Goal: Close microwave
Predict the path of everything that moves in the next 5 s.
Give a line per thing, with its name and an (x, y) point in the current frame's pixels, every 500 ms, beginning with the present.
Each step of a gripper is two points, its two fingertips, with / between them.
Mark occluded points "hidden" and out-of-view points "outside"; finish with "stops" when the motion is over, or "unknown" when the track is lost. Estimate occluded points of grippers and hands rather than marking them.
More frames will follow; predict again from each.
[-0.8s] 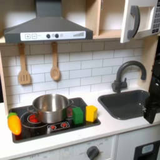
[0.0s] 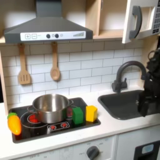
white microwave door: (142, 19) (142, 19) (142, 19) (142, 19) (143, 19) (142, 19) (139, 19) (135, 18) (132, 17) (131, 17) (130, 17)
gripper: (143, 116)/(157, 113) (138, 106)/(152, 103) (137, 98)/(151, 96) (135, 91)/(149, 89) (131, 85)/(145, 83) (126, 80)/(139, 78) (122, 75)/(135, 73) (116, 71)/(128, 69) (112, 67)/(124, 64) (110, 64)/(122, 62) (110, 63)/(122, 61)

